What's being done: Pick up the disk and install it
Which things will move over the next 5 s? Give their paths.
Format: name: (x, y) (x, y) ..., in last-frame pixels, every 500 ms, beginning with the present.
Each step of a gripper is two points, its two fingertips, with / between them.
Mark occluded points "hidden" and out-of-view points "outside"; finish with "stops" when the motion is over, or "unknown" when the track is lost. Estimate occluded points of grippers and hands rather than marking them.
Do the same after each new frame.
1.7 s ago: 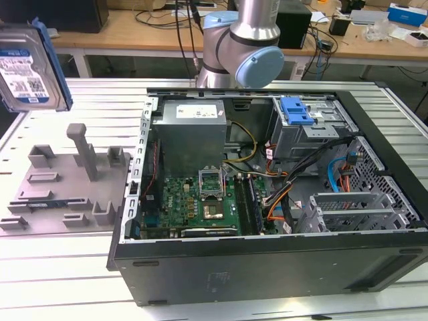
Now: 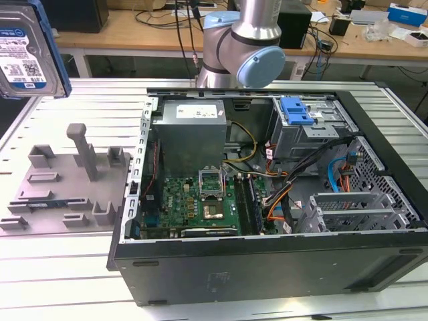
hard disk in blue caddy: (21, 51) (33, 55) (46, 59) (58, 62) (69, 63) (81, 65) (94, 67) (106, 70) (118, 72) (140, 75) (167, 80)
gripper: outside outside (8, 30)/outside (27, 31)/(20, 39) (43, 32)/(36, 40) (56, 32)/(50, 40) (68, 34)/(63, 43) (80, 37)/(75, 46) (95, 40)/(91, 49) (107, 41)/(103, 50) (139, 46)/(137, 55)

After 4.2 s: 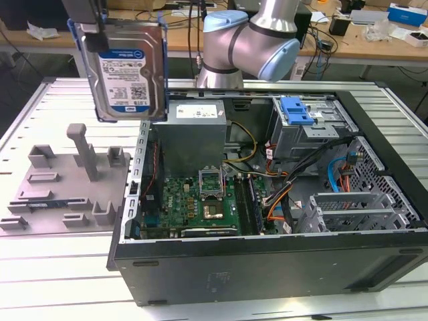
hard disk in blue caddy: (123, 73) (152, 77) (175, 81) (195, 86) (207, 89) (223, 95) (235, 100) (256, 107) (272, 113) (280, 115) (287, 117)
gripper: (100, 40)/(96, 49) (119, 43)/(117, 52) (146, 47)/(145, 57) (168, 51)/(168, 61) (179, 55)/(180, 65) (196, 60)/(198, 71) (211, 65)/(214, 77) (229, 71)/(233, 83) (252, 78)/(257, 91) (265, 82)/(271, 96) (265, 82)/(272, 96)

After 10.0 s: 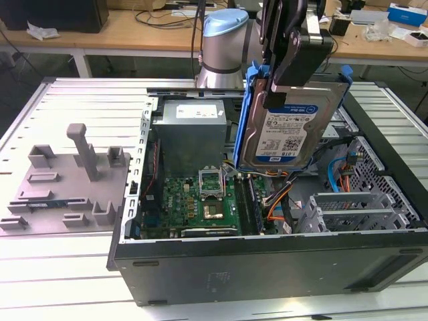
hard disk in blue caddy: (288, 123) (290, 124) (299, 127) (310, 132) (328, 135) (346, 138) (365, 140) (379, 142) (388, 143) stops
gripper: (265, 89)/(269, 103) (265, 89)/(269, 103) (276, 92)/(281, 107) (287, 97)/(293, 113) (304, 102)/(311, 118) (324, 104)/(333, 120) (348, 106)/(359, 122) (368, 108)/(379, 124) (375, 109)/(386, 125) stops

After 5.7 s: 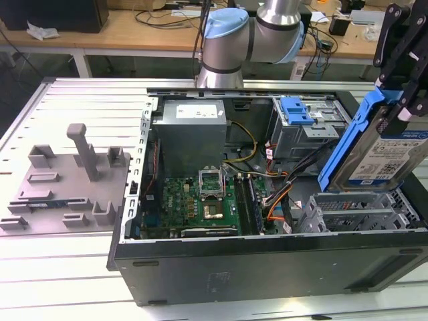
hard disk in blue caddy: (390, 145) (391, 147) (391, 149) (392, 150) (392, 152) (391, 154) (390, 156) (389, 159) (388, 161) (386, 164) (385, 167)
gripper: (376, 111)/(388, 128) (377, 113)/(389, 129) (377, 115)/(389, 132) (377, 117)/(389, 133) (376, 119)/(388, 136) (375, 120)/(388, 137) (374, 123)/(387, 140) (374, 126)/(386, 143) (373, 128)/(385, 145) (372, 131)/(384, 148) (371, 134)/(383, 151)

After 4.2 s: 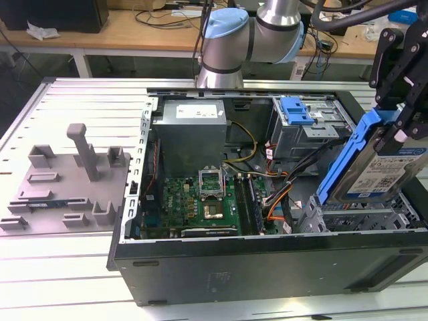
hard disk in blue caddy: (387, 162) (386, 165) (384, 168) (382, 172) (379, 177) (375, 183) (372, 188) (368, 193) (359, 202) (352, 209) (347, 214)
gripper: (373, 129)/(385, 146) (372, 132)/(384, 149) (370, 135)/(382, 152) (368, 140)/(380, 157) (365, 146)/(376, 164) (362, 154)/(372, 171) (359, 160)/(369, 177) (357, 165)/(367, 183) (355, 162)/(369, 185) (354, 157)/(373, 189) (353, 153)/(375, 191)

